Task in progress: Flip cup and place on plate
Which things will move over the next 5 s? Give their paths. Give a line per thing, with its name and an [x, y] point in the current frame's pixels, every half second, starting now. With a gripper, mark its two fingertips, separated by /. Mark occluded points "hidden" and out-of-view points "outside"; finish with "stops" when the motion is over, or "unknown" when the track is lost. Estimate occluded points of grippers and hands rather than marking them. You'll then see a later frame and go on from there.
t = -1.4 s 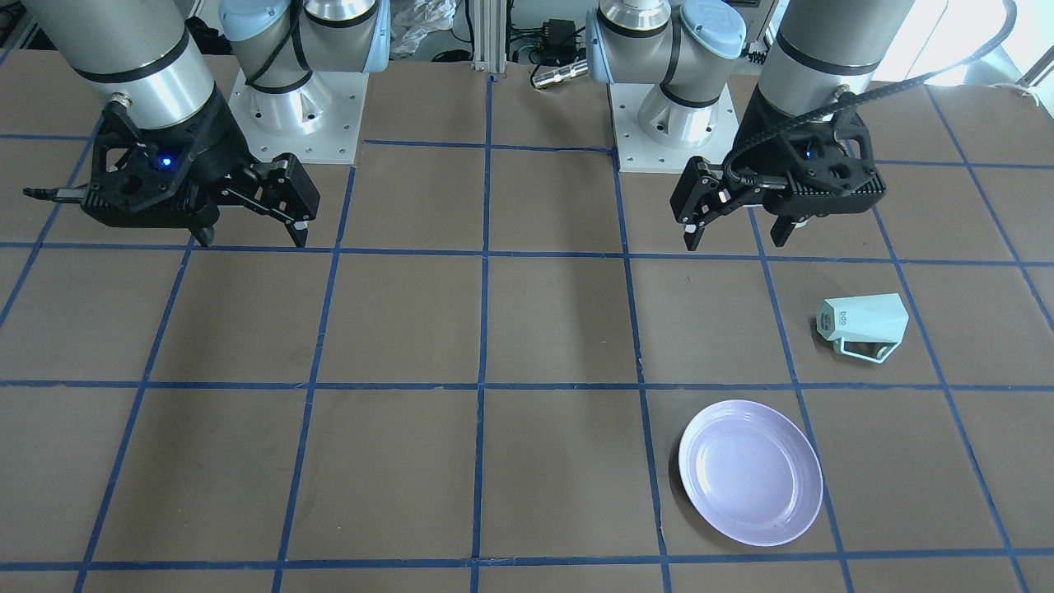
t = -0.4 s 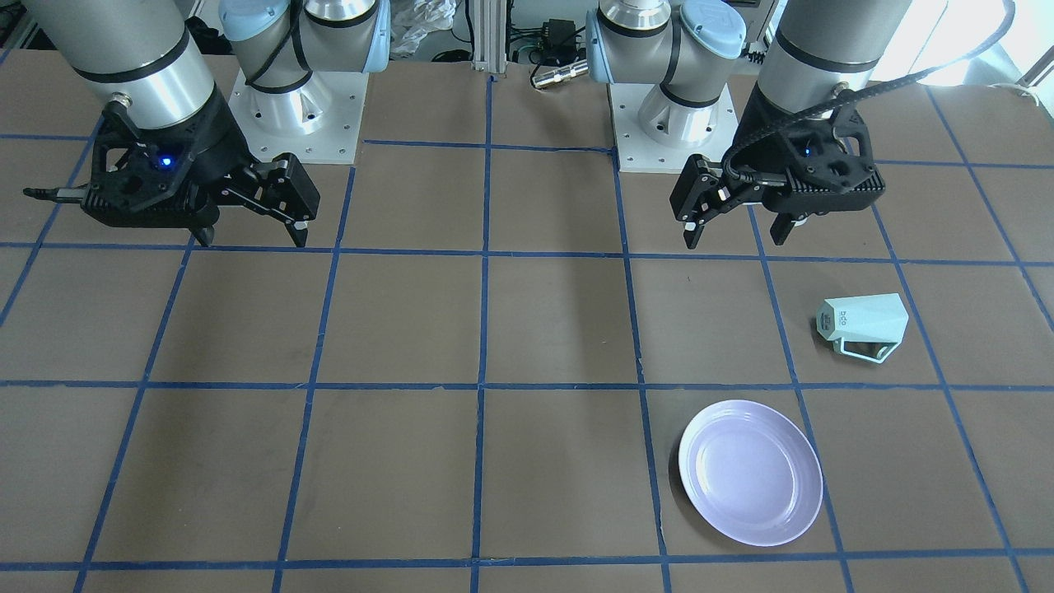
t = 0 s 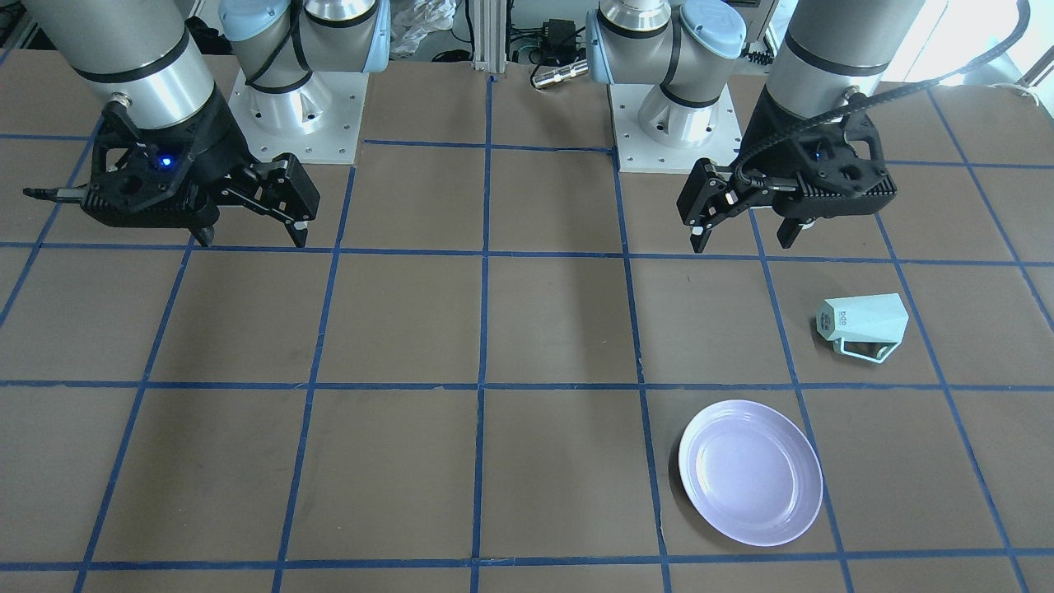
robot's left gripper: [777, 244]/[698, 248] [803, 244]/[725, 250] [874, 246]/[805, 252] [911, 248]/[853, 245] [901, 248]/[846, 241] [930, 263]/[879, 258] [936, 290]/[895, 283] [899, 298]/[875, 288] [882, 313]/[864, 302] [871, 325]/[858, 313] [860, 318]/[856, 313]

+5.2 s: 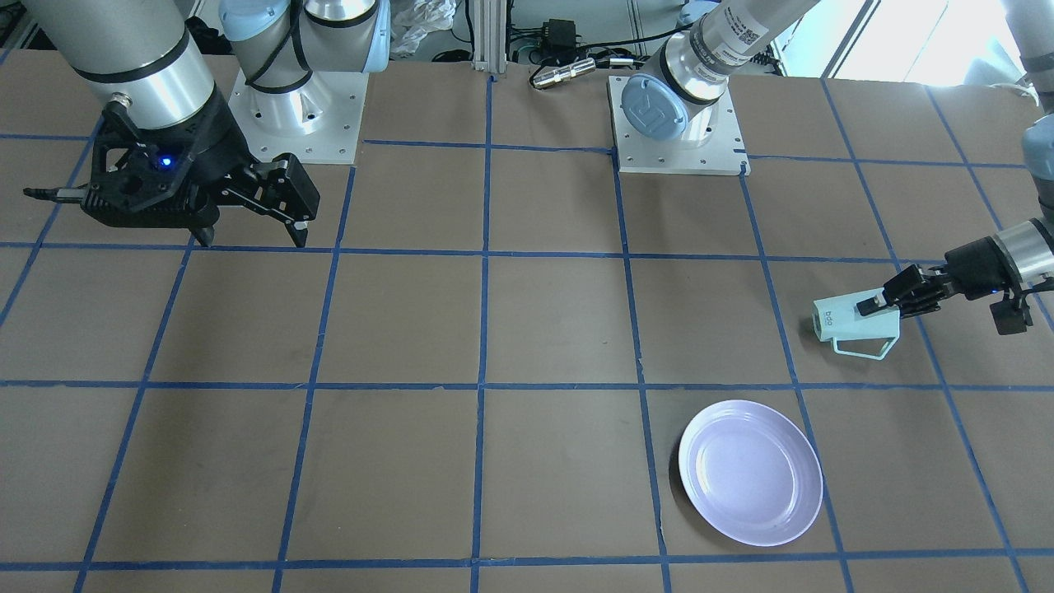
mint green faceted cup: [858, 320] [852, 323] [845, 325] [835, 337] [810, 384] [785, 430] [774, 449] [769, 455] stops
robot's left gripper: [860, 314]/[858, 311] [870, 303]/[868, 301] [866, 298]/[862, 295] [809, 323]/[803, 321] [766, 379]/[759, 377] [753, 420]/[746, 418] [751, 431]/[744, 429] [743, 437]/[736, 435] [730, 439]/[723, 437] [736, 443]/[728, 441] [738, 443]/[727, 440]

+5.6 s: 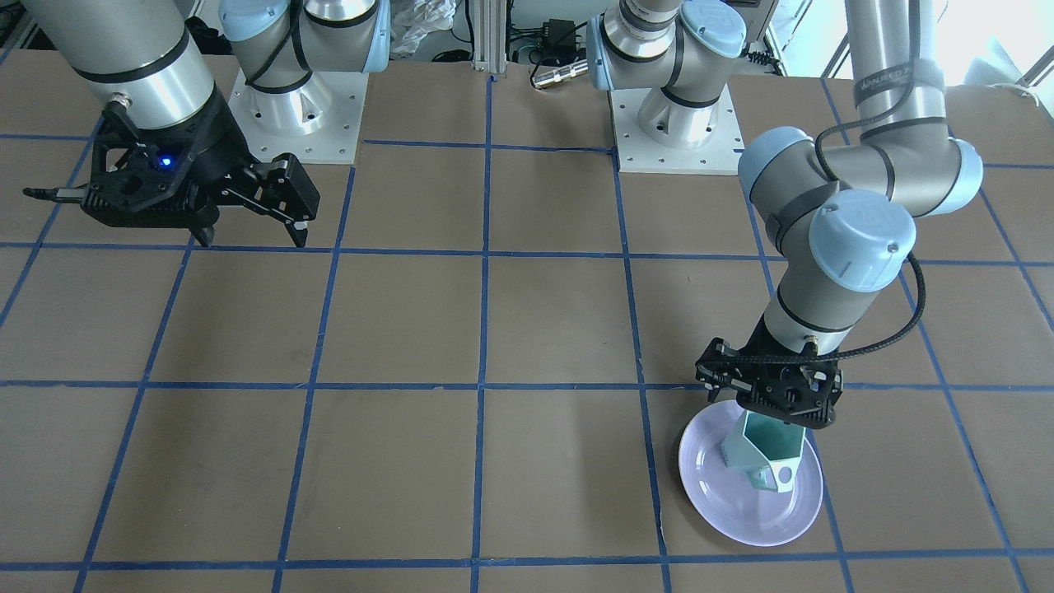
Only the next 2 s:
robot's left gripper: [777, 419]/[715, 401] [802, 304]/[724, 292] [778, 201]/[696, 199] [747, 182]/[667, 181] [756, 193]/[672, 193]

